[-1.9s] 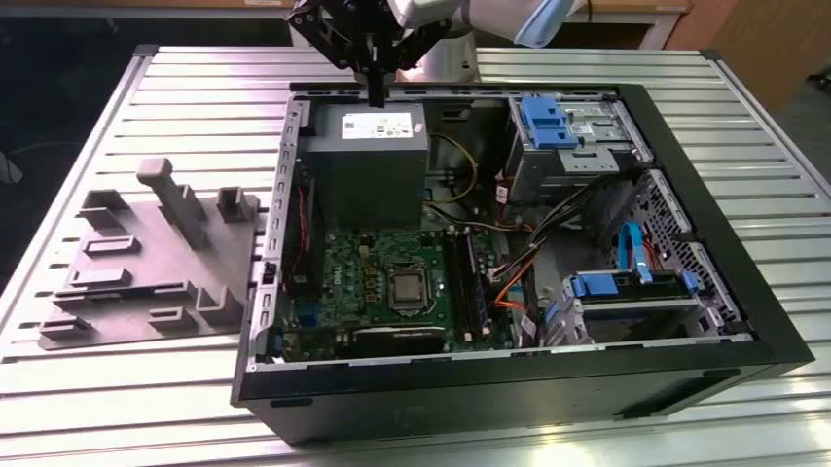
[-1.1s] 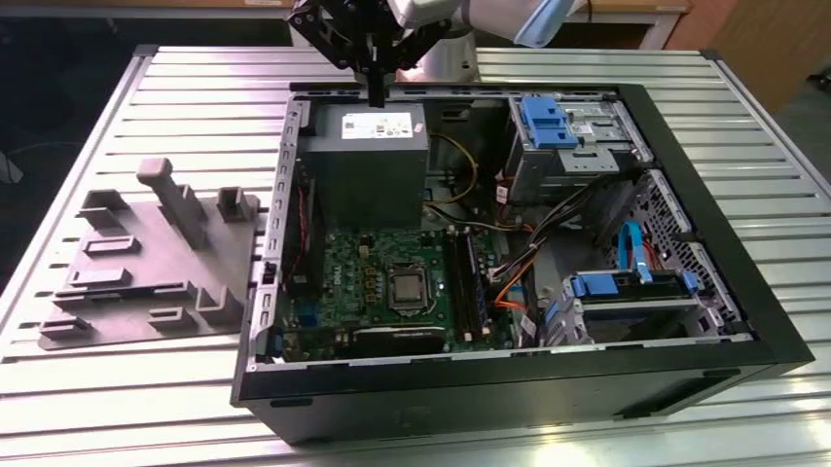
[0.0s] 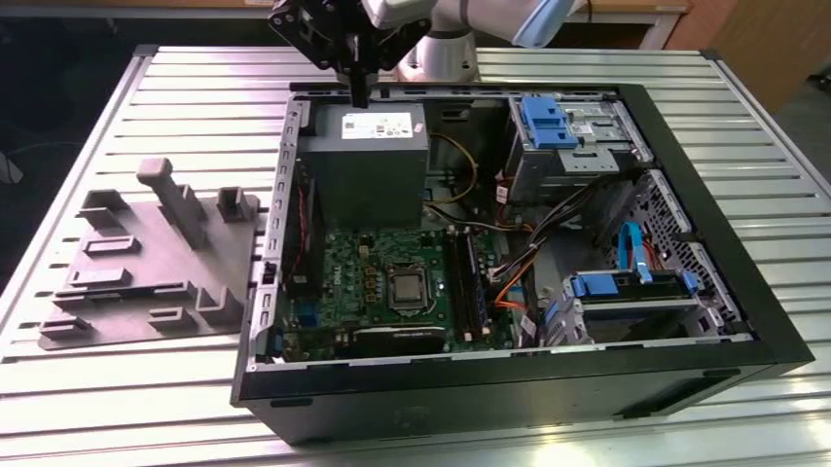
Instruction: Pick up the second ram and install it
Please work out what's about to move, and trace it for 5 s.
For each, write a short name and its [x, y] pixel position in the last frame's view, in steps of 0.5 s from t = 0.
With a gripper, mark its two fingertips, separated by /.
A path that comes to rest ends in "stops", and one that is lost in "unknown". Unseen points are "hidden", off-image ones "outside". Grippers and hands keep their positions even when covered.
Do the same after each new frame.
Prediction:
gripper: [356, 107]/[356, 107] [345, 108]/[345, 108] [332, 109]/[332, 109] [320, 110]/[320, 110] [305, 111]/[305, 111] [288, 113]/[288, 113] [273, 114]/[273, 114] [261, 117]/[261, 117] [251, 120]/[251, 120] [241, 124]/[241, 124] [229, 128]/[229, 128]

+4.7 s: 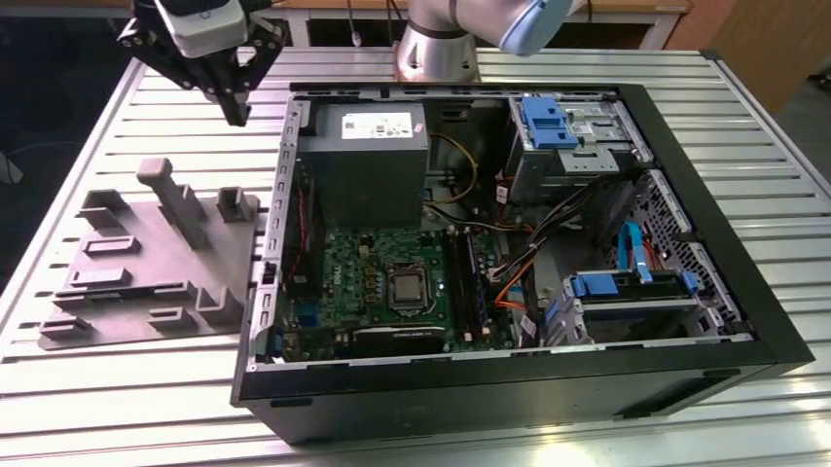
gripper: [236, 125]/[236, 125] [224, 130]/[224, 130] [214, 135]/[213, 135] [203, 141]/[203, 141] [192, 147]/[192, 147] [184, 153]/[183, 153] [176, 160]/[176, 160] [167, 167]/[167, 167] [158, 173]/[157, 173] [148, 179]/[147, 179] [137, 185]/[137, 185]

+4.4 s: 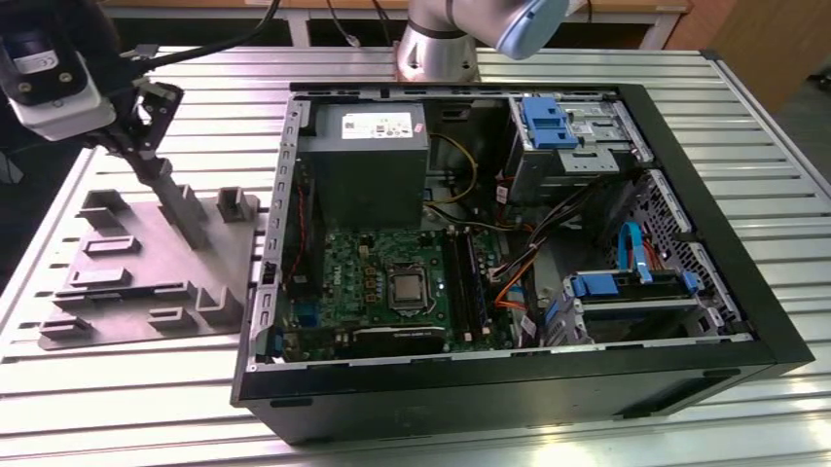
gripper: [150, 178]/[149, 178] [139, 184]/[139, 184] [129, 190]/[129, 190] [118, 195]/[118, 195] [109, 201]/[109, 201] [103, 208]/[103, 208] [100, 215]/[100, 215] [100, 223]/[100, 223] [97, 231]/[97, 231] [98, 239]/[98, 239] [99, 248]/[99, 248]

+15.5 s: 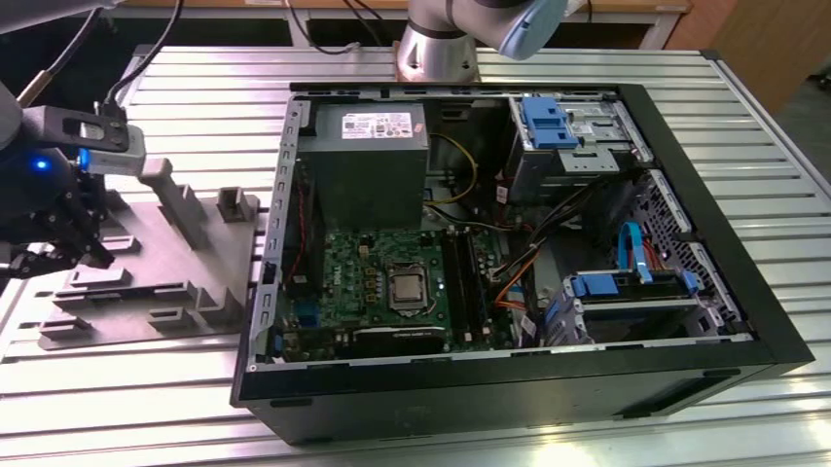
gripper: [99, 268]/[98, 268] [99, 270]/[99, 270] [99, 271]/[99, 272] [101, 274]/[101, 274] [104, 276]/[104, 276] [106, 278]/[106, 278] [105, 281]/[105, 281] [105, 284]/[105, 284] stops

